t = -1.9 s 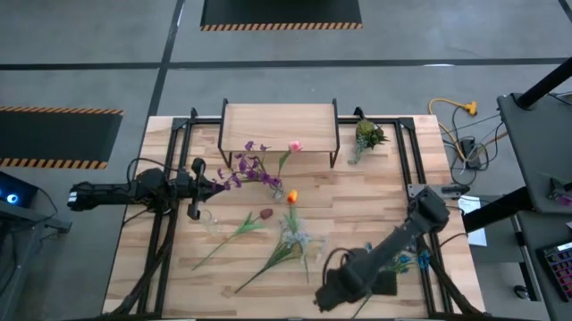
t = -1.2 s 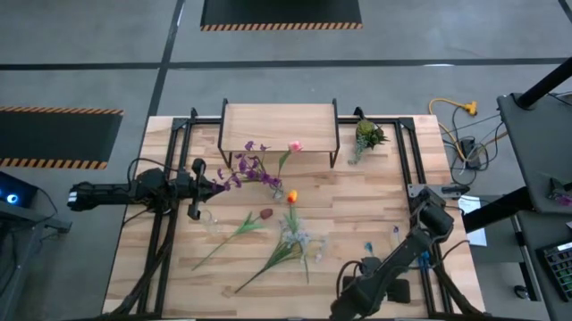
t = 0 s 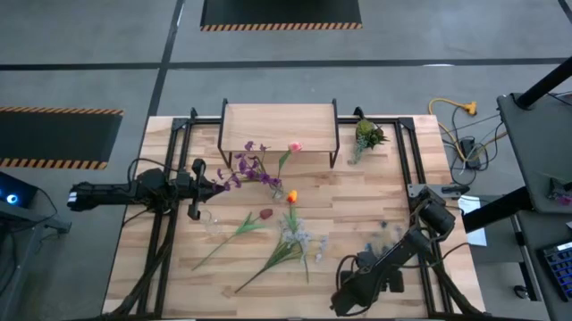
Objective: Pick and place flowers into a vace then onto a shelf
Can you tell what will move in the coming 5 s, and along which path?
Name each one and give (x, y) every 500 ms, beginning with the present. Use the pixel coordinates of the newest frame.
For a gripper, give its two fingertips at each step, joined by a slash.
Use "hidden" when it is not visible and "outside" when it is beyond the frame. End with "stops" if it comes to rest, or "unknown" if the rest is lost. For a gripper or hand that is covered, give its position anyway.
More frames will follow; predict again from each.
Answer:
blue flower bunch: (385, 259) (371, 251) (347, 226) (328, 217) (306, 241) (294, 240) (294, 212) (290, 185) (286, 176) (278, 171) (277, 168)
robot's right gripper: (378, 284)/(380, 285) (375, 275)/(376, 275) (350, 246)/(350, 246) (337, 232)/(337, 232) (330, 253)/(330, 253) (302, 246)/(302, 246) (291, 198)/(291, 198) (283, 183)/(283, 183) (279, 174)/(279, 174) (272, 174)/(272, 174) (273, 173)/(273, 173)

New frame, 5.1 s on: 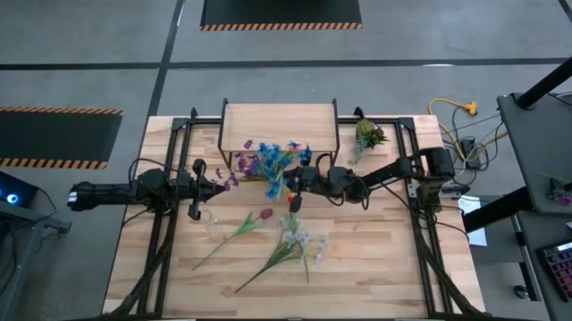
blue flower bunch: (277, 168) (277, 168) (278, 169) (279, 168) (283, 166) (288, 164) stops
robot's right gripper: (273, 173)/(273, 173) (274, 174)/(274, 174) (275, 176)/(275, 176) (275, 177)/(276, 175) (278, 182)/(282, 172) (296, 188)/(300, 177) (316, 203)/(317, 193) (349, 185)/(350, 175) (355, 183)/(356, 176) (355, 185)/(355, 180) (362, 179)/(362, 175)

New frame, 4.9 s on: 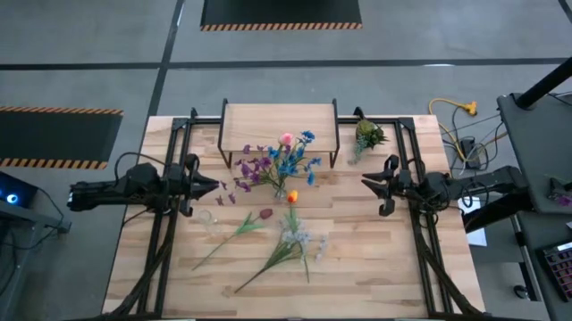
robot's left gripper: (219, 183)/(218, 185) (209, 168)/(208, 182) (216, 163)/(215, 177) (211, 166)/(212, 178) (224, 187)/(227, 198) (223, 209)/(226, 222) (223, 233)/(228, 246) (221, 235)/(227, 247) (224, 246)/(230, 257) (223, 252)/(228, 264) (218, 249)/(222, 261)

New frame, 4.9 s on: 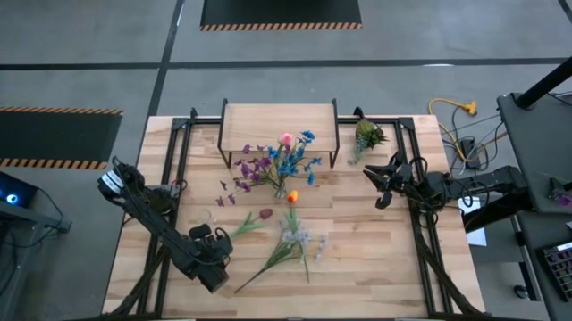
dark red tulip: (240, 233) (240, 233) (240, 233) (240, 233) (251, 239) (256, 245) (254, 250) (240, 228) (223, 201) (226, 171) (219, 181)
robot's left gripper: (220, 252)/(224, 263) (218, 249)/(223, 260) (218, 250)/(223, 260) (220, 258)/(221, 260) (222, 266)/(222, 266) (234, 252)/(234, 252) (240, 237)/(240, 237) (218, 218)/(218, 218) (214, 204)/(214, 204) (215, 188)/(215, 188) (216, 200)/(216, 200)

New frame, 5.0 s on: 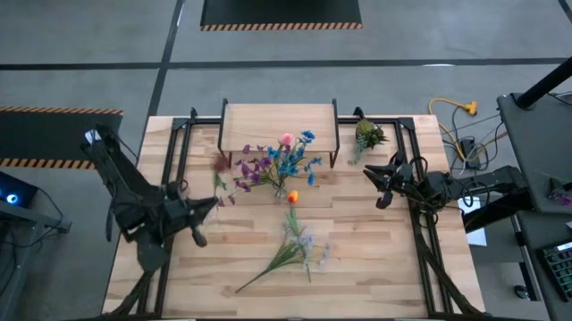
dark red tulip: (219, 181) (217, 212) (238, 210) (265, 241) (219, 199) (182, 166) (204, 169) (217, 167) (224, 171) (231, 178) (234, 181)
robot's left gripper: (216, 200)/(216, 200) (215, 223)/(215, 223) (227, 210)/(227, 210) (250, 217)/(250, 217) (215, 192)/(215, 192) (199, 188)/(199, 188) (210, 192)/(210, 192) (214, 191)/(214, 191) (218, 196)/(218, 196) (218, 203)/(218, 203) (220, 205)/(220, 205)

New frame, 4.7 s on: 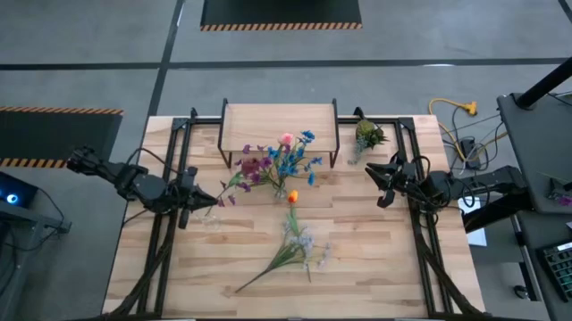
dark red tulip: (234, 181) (233, 181) (232, 182) (228, 182) (223, 183) (222, 187) (230, 195) (232, 203) stops
clear glass vase: (206, 218) (209, 217) (212, 216) (215, 216) (218, 216) stops
robot's left gripper: (219, 203)/(219, 203) (219, 204)/(219, 204) (222, 204)/(222, 204) (221, 200)/(221, 200) (225, 203)/(225, 203) (224, 203)/(224, 203) (224, 208)/(224, 209) (222, 198)/(220, 208) (207, 192)/(204, 205) (237, 209)/(234, 220) (241, 218)/(238, 229)

